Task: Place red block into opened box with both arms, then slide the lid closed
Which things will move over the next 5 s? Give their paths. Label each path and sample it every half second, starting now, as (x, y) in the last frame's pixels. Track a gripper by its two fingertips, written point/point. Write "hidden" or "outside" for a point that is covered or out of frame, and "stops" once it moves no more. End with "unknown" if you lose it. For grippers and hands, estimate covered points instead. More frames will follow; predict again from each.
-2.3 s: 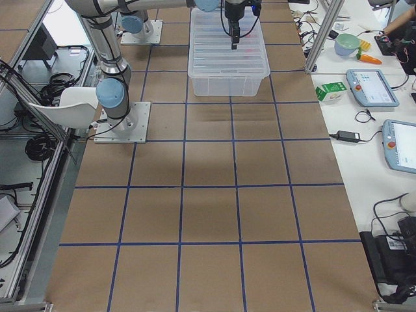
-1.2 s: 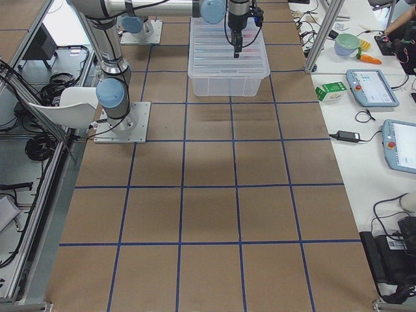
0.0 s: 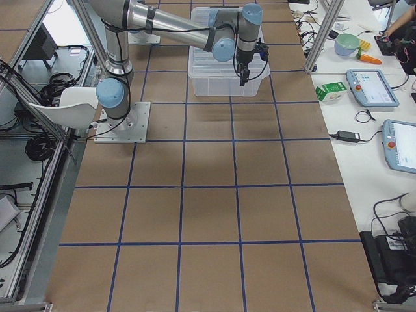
clear ribbed plastic lid: (228, 40) (229, 42) (229, 45) (229, 52) (229, 58) (228, 62) (228, 66) stops
black robot gripper: (242, 86)/(242, 83) (243, 90)/(243, 87) (244, 94)/(244, 92) (246, 102)/(246, 100) (246, 109)/(246, 107) (246, 116)/(246, 114) (246, 122)/(246, 120) (244, 121)/(244, 119) (242, 112)/(242, 110) (240, 103)/(240, 101) (237, 88)/(237, 85)

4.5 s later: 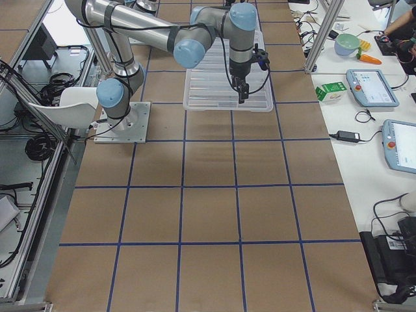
black robot gripper: (240, 103)/(240, 101) (237, 88)/(237, 85) (233, 72)/(233, 70) (232, 64)/(232, 62) (232, 60)/(232, 58) (233, 56)/(233, 54) (233, 55)/(233, 53) (233, 55)/(233, 53) (233, 55)/(233, 53) (234, 58)/(234, 56) (235, 64)/(235, 62)

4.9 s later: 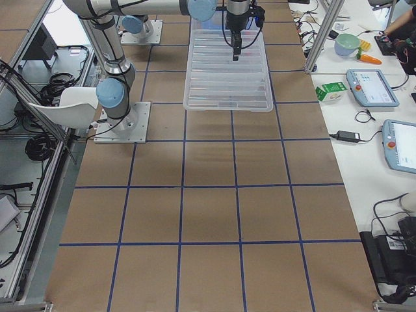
clear ribbed plastic lid: (228, 68) (228, 68) (228, 68) (228, 67) (228, 63) (228, 58) (228, 49) (228, 41) stops
black robot gripper: (235, 60)/(235, 58) (234, 86)/(234, 83) (233, 111)/(233, 108) (232, 133)/(232, 130) (233, 126)/(233, 123) (233, 118)/(233, 115) (234, 106)/(234, 103) (234, 94)/(234, 91) (234, 83)/(234, 81) (235, 72)/(235, 70) (231, 61)/(231, 59)

